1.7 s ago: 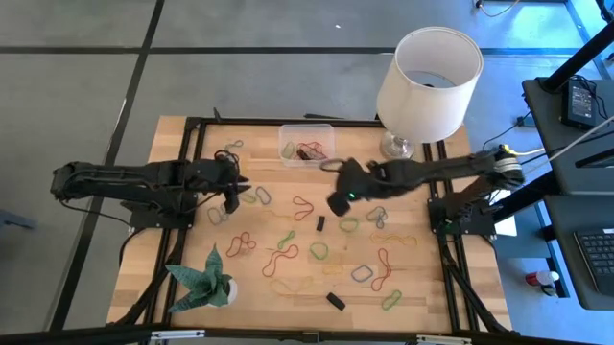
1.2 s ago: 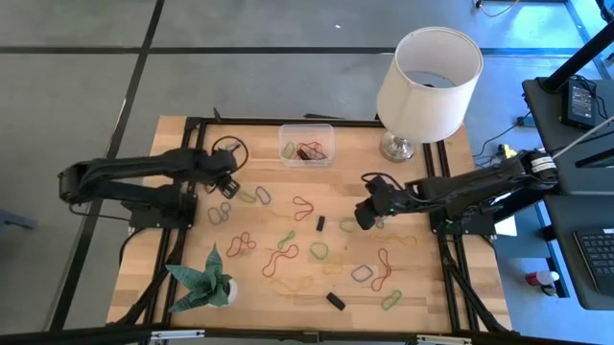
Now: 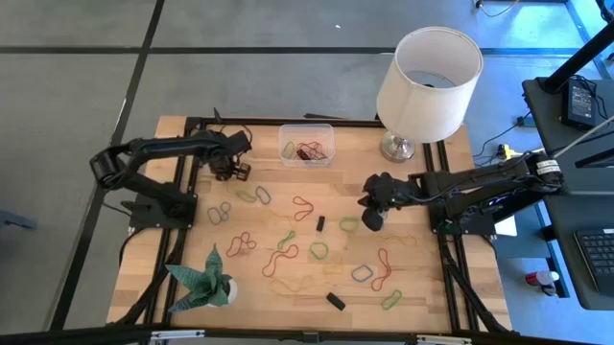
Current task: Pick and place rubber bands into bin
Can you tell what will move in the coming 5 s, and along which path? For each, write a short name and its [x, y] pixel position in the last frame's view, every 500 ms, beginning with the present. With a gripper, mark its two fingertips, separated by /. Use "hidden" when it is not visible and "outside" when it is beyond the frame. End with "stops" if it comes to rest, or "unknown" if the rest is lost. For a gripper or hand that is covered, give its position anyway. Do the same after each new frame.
robot's left gripper: [228, 175]/[228, 175] [232, 172]/[232, 172] [214, 185]/[222, 188] [214, 190]/[221, 192] [228, 188]/[228, 188] [268, 155]/[268, 155] [305, 134]/[305, 134] [294, 143]/[298, 145] [297, 145]/[302, 148] [301, 136]/[301, 137] [294, 145]/[294, 145]

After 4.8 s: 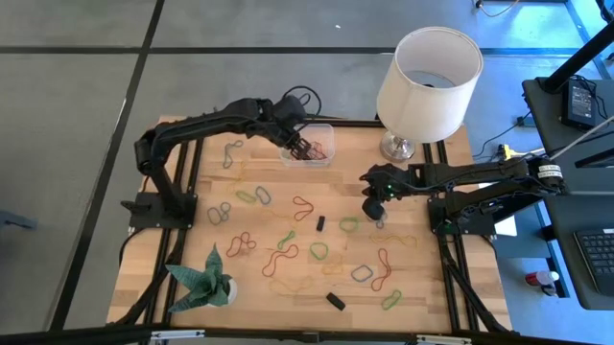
robot's left gripper: [295, 139]/[295, 139] [296, 155]/[296, 155] [292, 173]/[292, 173] [285, 190]/[286, 190] [263, 180]/[264, 180] [240, 164]/[241, 164] [222, 159]/[231, 160] [222, 168]/[232, 169] [226, 169]/[226, 169] [235, 164]/[235, 164] [267, 144]/[267, 144]
robot's right gripper: [362, 194]/[362, 193] [362, 194]/[362, 193] [368, 203]/[368, 203] [367, 205]/[368, 205] [364, 204]/[364, 204] [358, 201]/[358, 201] [358, 200]/[358, 199] stops

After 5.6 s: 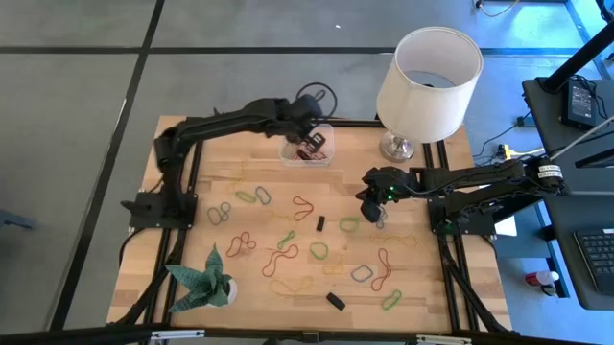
robot's left gripper: [308, 128]/[308, 128] [318, 132]/[318, 132] [315, 134]/[320, 138] [305, 137]/[308, 140] [294, 169]/[294, 169] [260, 184]/[260, 185] [251, 192]/[251, 192] stops
robot's right gripper: [356, 197]/[356, 197] [356, 197]/[356, 197] [356, 197]/[356, 197] [356, 197]/[356, 197] [354, 196]/[354, 196] [342, 187]/[342, 187] [352, 205]/[354, 204] [355, 222]/[361, 218] [356, 224]/[357, 224] [340, 196]/[340, 196] [316, 127]/[316, 127]

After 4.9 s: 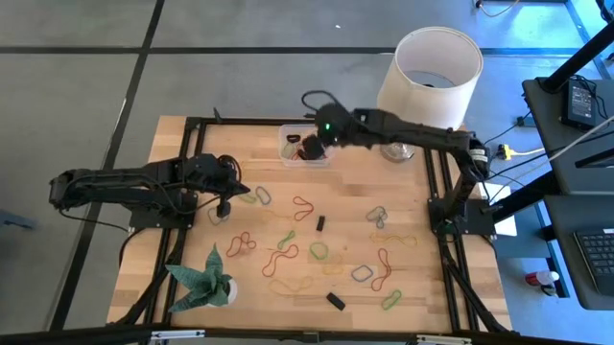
long yellow rubber band: hidden hidden hidden hidden hidden hidden hidden [230, 176] [234, 176] [272, 164] [298, 153]
robot's left gripper: [250, 191]/[250, 191] [250, 189]/[250, 189] [250, 188]/[250, 188] [250, 190]/[250, 190] [250, 188]/[250, 189] [243, 171]/[248, 177] [234, 182]/[240, 185] [236, 185]/[236, 185] [256, 173]/[256, 173] [298, 145]/[298, 145] [305, 143]/[305, 143]
robot's right gripper: [319, 134]/[319, 134] [306, 134]/[306, 134] [307, 143]/[310, 141] [305, 143]/[311, 139] [308, 161]/[309, 161] [343, 203]/[343, 202] [357, 212]/[358, 211] [363, 210]/[364, 209] [372, 216]/[372, 216] [377, 216]/[377, 216] [378, 210]/[378, 209]

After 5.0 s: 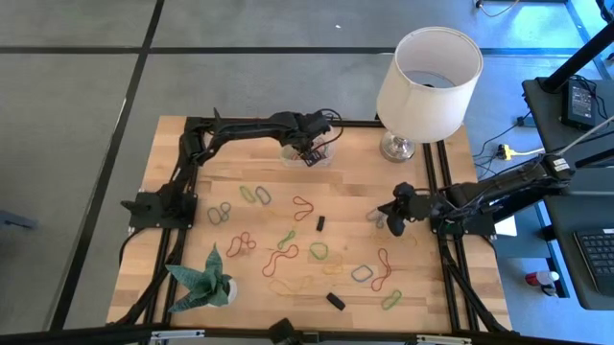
robot's left gripper: [305, 143]/[305, 143] [294, 141]/[297, 144] [296, 139]/[301, 144] [308, 187]/[308, 187] [301, 214]/[301, 214] [274, 216]/[274, 216] [267, 221]/[267, 222] [265, 225]/[265, 225] [266, 221]/[266, 221] [269, 202]/[269, 202] [268, 193]/[268, 193]
robot's right gripper: [378, 210]/[378, 209] [378, 199]/[378, 199] [378, 200]/[378, 199] [375, 200]/[375, 200] [368, 199]/[368, 199] [342, 209]/[342, 209] [320, 220]/[325, 217] [316, 226]/[328, 221] [321, 216]/[322, 216] [319, 148]/[320, 148] [312, 139]/[312, 139]

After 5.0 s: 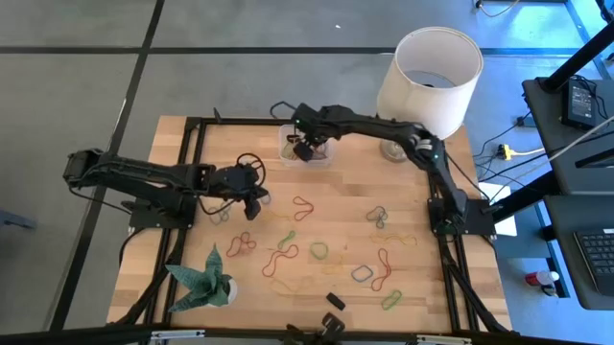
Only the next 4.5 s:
long red rubber band: [241, 243] [241, 243] [241, 243] [241, 243] [241, 243] [241, 243] [241, 243] [240, 244] [253, 244] [284, 220]
robot's left gripper: [268, 193]/[268, 193] [267, 196]/[267, 196] [267, 202]/[267, 202] [263, 213]/[263, 213] [254, 215]/[254, 215] [250, 227]/[251, 230] [239, 231]/[244, 244] [235, 239]/[239, 249] [256, 243]/[256, 243] [298, 209]/[298, 209]
robot's right gripper: [312, 139]/[312, 139] [315, 145]/[320, 141] [316, 141]/[322, 136] [324, 170]/[325, 170] [357, 209]/[357, 209] [378, 218]/[378, 218] [380, 221]/[380, 220] [379, 223]/[379, 222] [377, 223]/[377, 222] [374, 223]/[374, 222]

